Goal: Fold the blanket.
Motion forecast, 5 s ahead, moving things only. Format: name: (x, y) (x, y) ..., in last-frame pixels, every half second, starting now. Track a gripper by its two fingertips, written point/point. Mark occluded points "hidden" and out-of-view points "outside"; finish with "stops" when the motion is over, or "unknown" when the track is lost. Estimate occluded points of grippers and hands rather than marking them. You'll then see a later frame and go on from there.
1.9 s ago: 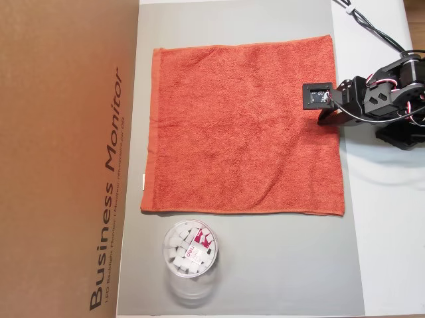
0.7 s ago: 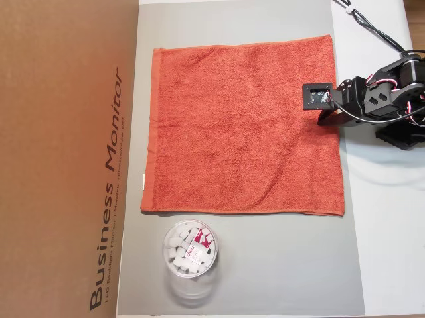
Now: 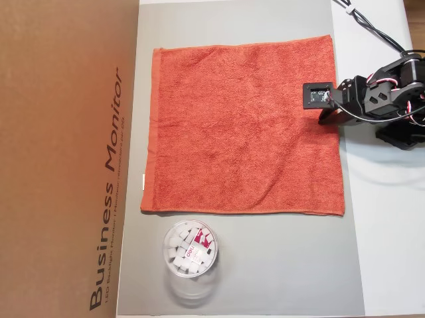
gripper: (319, 121)/(319, 121) (321, 113)/(321, 113) (315, 91)/(315, 91) (317, 56)/(317, 56) (337, 23)/(337, 23) (348, 17)/(352, 16) (345, 23)/(352, 22) (334, 33)/(343, 32) (322, 35)/(331, 33) (322, 42)/(331, 40) (322, 49)/(331, 47)

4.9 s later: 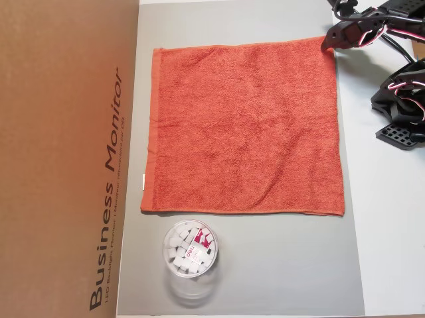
orange towel: (244, 129) (244, 129) (244, 129) (245, 127) (246, 123) (247, 120) (244, 118) (237, 122) (230, 130) (224, 139) (219, 146)
gripper: (322, 48)/(331, 47) (321, 49)/(330, 48) (319, 47)/(319, 47) (319, 42)/(319, 42) (314, 18)/(314, 18) (301, 9)/(301, 9) (278, 9)/(278, 9) (243, 14)/(243, 14) (218, 56)/(218, 56) (201, 106)/(200, 106) (183, 147)/(183, 147)

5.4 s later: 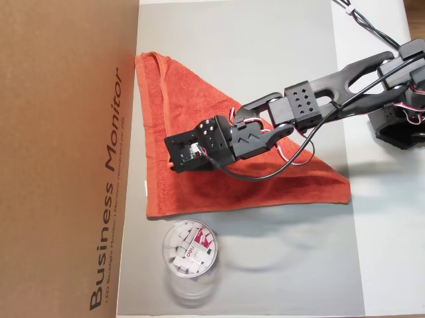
gripper: (168, 165)/(168, 165) (175, 181)/(175, 181) (183, 191)/(183, 191) (185, 199)/(178, 184) (193, 218)/(189, 209) (193, 203)/(189, 197) (213, 188)/(205, 177) (248, 167)/(240, 153) (281, 145)/(278, 132) (319, 137)/(323, 127) (332, 153)/(338, 143)

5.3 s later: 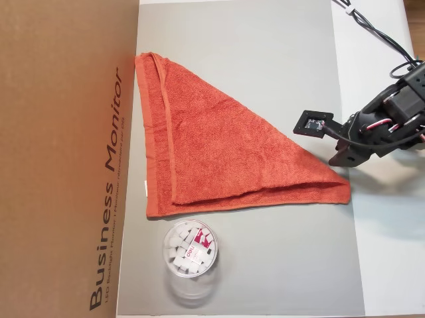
gripper: (330, 163)/(335, 153) (326, 175)/(330, 164) (325, 182)/(329, 171) (335, 158)/(340, 145) (327, 146)/(321, 132) (341, 160)/(325, 158) (357, 167)/(344, 172) (352, 175)/(341, 182) (349, 187)/(340, 195) (348, 183)/(338, 191) (347, 184)/(338, 191)

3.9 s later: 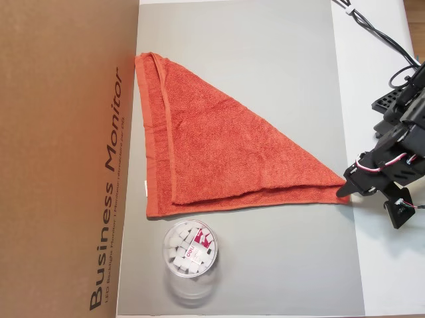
orange towel: (216, 151) (216, 151) (216, 151) (222, 154) (231, 159) (240, 164) (246, 168) (247, 169) (243, 167) (241, 163) (235, 150)
gripper: (349, 187)/(340, 195) (350, 181)/(340, 189) (347, 184)/(338, 192) (348, 185)/(348, 185) (348, 195)/(348, 195) (369, 212)/(369, 212) (382, 239)/(382, 239) (366, 242)/(366, 242) (338, 198)/(338, 198) (315, 166)/(315, 166) (280, 118)/(280, 118)

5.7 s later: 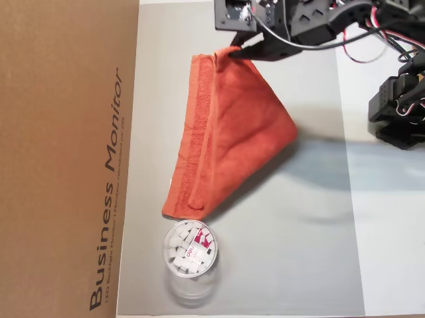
orange towel: (226, 133) (222, 119) (217, 110) (216, 111) (214, 102) stops
gripper: (228, 52)/(228, 52) (209, 22)/(209, 22) (202, 21)/(202, 21) (199, 25)/(199, 25) (196, 18)/(197, 15) (196, 13)/outside outside (196, 19)/(196, 19) (213, 46)/(213, 46) (243, 71)/(243, 71) (285, 89)/(285, 89)

